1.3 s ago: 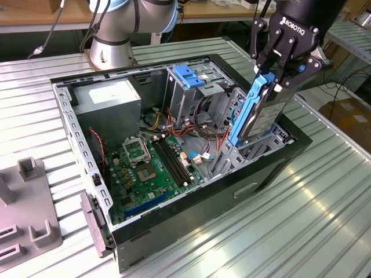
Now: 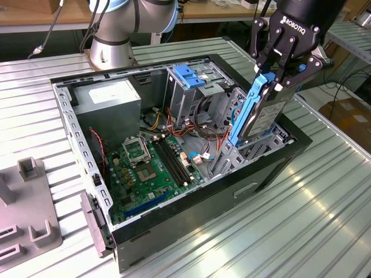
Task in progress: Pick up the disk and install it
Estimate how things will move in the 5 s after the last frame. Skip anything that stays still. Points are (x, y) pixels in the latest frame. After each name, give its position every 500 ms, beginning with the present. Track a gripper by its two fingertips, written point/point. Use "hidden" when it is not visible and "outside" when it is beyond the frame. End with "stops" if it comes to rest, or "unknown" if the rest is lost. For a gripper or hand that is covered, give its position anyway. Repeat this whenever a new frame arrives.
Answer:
hard disk in blue caddy: (266, 106) (266, 106) (265, 107) (265, 107) (264, 108) (263, 110) (262, 112) (261, 114) (261, 115) (260, 116) (259, 118)
gripper: (259, 87)/(270, 97) (259, 87)/(269, 97) (259, 87)/(269, 97) (258, 88)/(268, 98) (257, 90)/(268, 99) (256, 91)/(267, 101) (256, 92)/(266, 102) (255, 94)/(265, 103) (254, 95)/(264, 105) (254, 96)/(264, 106) (253, 98)/(263, 107)

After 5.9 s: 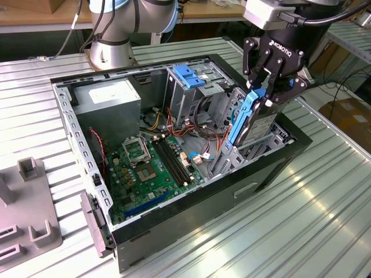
hard disk in blue caddy: (258, 120) (257, 122) (257, 124) (255, 127) (253, 130) (252, 132) (252, 133) (251, 135) (250, 136) stops
gripper: (251, 101)/(261, 110) (250, 102)/(260, 112) (249, 104)/(259, 113) (246, 110)/(255, 120) (245, 112)/(254, 121) (245, 113)/(254, 123) (243, 116)/(252, 125) (242, 118)/(251, 127) (242, 119)/(251, 128) (241, 120)/(250, 130) (240, 122)/(249, 132)

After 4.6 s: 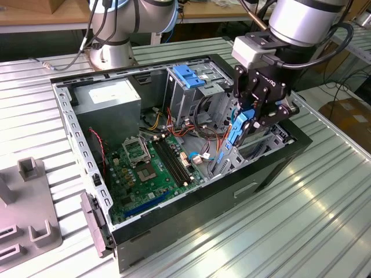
hard disk in blue caddy: (250, 138) (249, 139) (248, 141) (248, 142) (247, 144) (246, 146) (244, 149) (243, 153) (241, 156) stops
gripper: (241, 121)/(250, 130) (240, 122)/(249, 132) (239, 124)/(248, 133) (238, 127)/(246, 136) (237, 128)/(246, 137) (237, 128)/(246, 138) (236, 127)/(247, 139) (239, 130)/(244, 136) (241, 133)/(241, 133) stops

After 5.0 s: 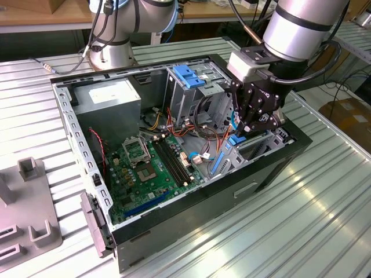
gripper: (241, 133)/(241, 133) (241, 133)/(242, 133) (242, 133)/(242, 133) (244, 132)/(244, 132) (248, 130)/(248, 130) (250, 129)/(251, 129) (252, 128)/(252, 128) (253, 127)/(254, 128) (256, 126)/(256, 126) (262, 121)/(262, 122) (267, 118)/(267, 119)

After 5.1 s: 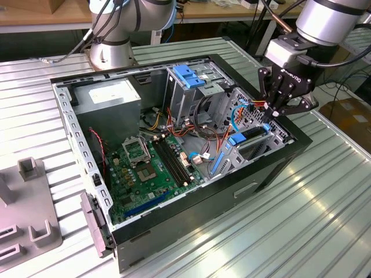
gripper: (268, 118)/(268, 118) (269, 118)/(269, 118) (269, 117)/(269, 117) (270, 115)/(270, 115) (269, 113)/(269, 113) (268, 110)/(269, 110) (268, 108)/(269, 108) (269, 108)/(269, 108) (270, 106)/(271, 107) (272, 105)/(272, 105) (273, 104)/(273, 104)

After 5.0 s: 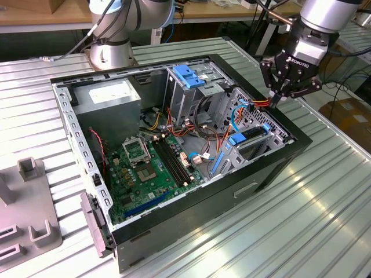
gripper: (273, 104)/(273, 104) (272, 101)/(272, 101) (271, 99)/(271, 99) (267, 98)/(276, 101) (266, 97)/(277, 101) (266, 98)/(277, 100) (266, 98)/(277, 100) (265, 99)/(276, 100) (267, 100)/(274, 100) (270, 98)/(273, 98) (271, 98)/(273, 98)

